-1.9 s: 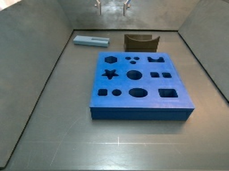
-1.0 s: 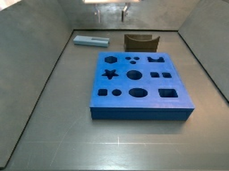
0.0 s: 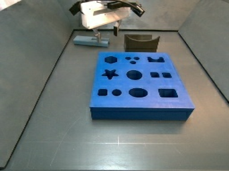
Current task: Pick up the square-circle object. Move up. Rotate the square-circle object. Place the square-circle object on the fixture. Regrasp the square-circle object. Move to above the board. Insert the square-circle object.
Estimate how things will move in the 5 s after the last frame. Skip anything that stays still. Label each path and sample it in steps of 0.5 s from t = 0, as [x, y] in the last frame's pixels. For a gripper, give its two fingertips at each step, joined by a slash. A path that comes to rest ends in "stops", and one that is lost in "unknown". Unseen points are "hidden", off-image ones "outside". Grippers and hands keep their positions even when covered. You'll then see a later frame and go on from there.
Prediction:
light blue square-circle peg: [92, 41] [92, 41] [92, 41] [93, 41] [94, 37] [93, 31] [93, 25] [93, 23] [93, 22] [94, 21] [96, 21]
gripper: [115, 36]/[101, 42] [110, 39]/[98, 45] [106, 41]/[95, 47] [103, 42]/[98, 45] [104, 42]/[98, 45] [104, 40]/[98, 43] [103, 31]/[98, 33] [100, 25]/[94, 27] [101, 25]/[93, 27] stops

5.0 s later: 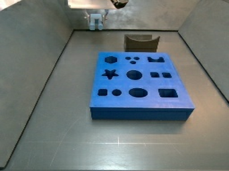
light blue square-circle peg: [96, 21] [97, 21] [99, 22] [101, 22] [103, 22] [104, 23] [104, 25] [103, 25] [103, 26] [102, 27] [101, 27]
gripper: [101, 26]/[93, 26] [101, 27]/[93, 26] [101, 27]/[94, 25] [100, 27]/[94, 25] [99, 28]/[95, 25] [98, 28]/[96, 24] [97, 28]/[98, 24] [95, 28]/[99, 25] [94, 27]/[100, 25] stops

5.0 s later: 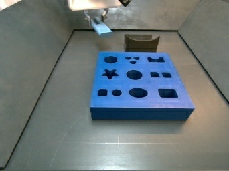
light blue square-circle peg: [101, 27] [97, 28] [96, 32] [96, 41] stops
gripper: [93, 27]/[101, 26] [93, 26]/[101, 26] [92, 29]/[101, 29] [93, 39]/[101, 39] [88, 35]/[107, 35] [87, 24]/[107, 24] [86, 19]/[106, 18] [87, 21]/[105, 18] [88, 22]/[104, 18] [90, 23]/[101, 17] [93, 23]/[99, 17]

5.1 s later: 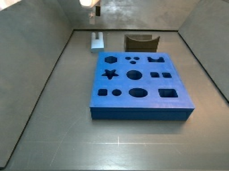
light blue square-circle peg: [97, 43] [97, 43] [97, 43] [97, 43] [97, 43] [97, 43] [97, 43] [97, 43] [96, 42] [95, 41] [95, 32]
gripper: [94, 24]/[98, 17] [96, 24]/[96, 17] [99, 23]/[93, 17] [102, 23]/[91, 17] [104, 22]/[89, 18] [105, 21]/[87, 19] [106, 20]/[86, 19] [106, 28]/[87, 27] [106, 37]/[88, 36] [101, 39]/[93, 39] [101, 29]/[93, 29]

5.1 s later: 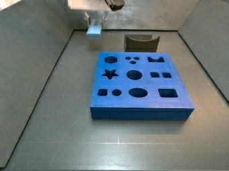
light blue square-circle peg: [94, 29] [93, 15] [93, 3] [103, 2] [113, 5] [123, 4] [134, 3] [143, 0] [143, 0] [144, 9] [144, 25]
gripper: [101, 27]/[93, 27] [100, 13]/[91, 13] outside outside [123, 0]/[112, 1] [133, 1]/[121, 2] [138, 1]/[128, 3] [146, 2]/[136, 3] [149, 2]/[138, 2] [147, 14]/[137, 14] [146, 33]/[137, 33]

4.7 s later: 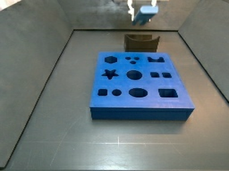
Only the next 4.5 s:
light blue square-circle peg: [145, 15] [144, 32] [144, 36] stops
gripper: [146, 23]/[137, 23] [146, 39]/[137, 39] [150, 40]/[133, 40] [154, 29]/[133, 28] [157, 14]/[134, 13] [145, 14]/[122, 13] [132, 14]/[109, 14] [124, 32]/[102, 29] [122, 39]/[101, 33] [120, 41]/[104, 31]

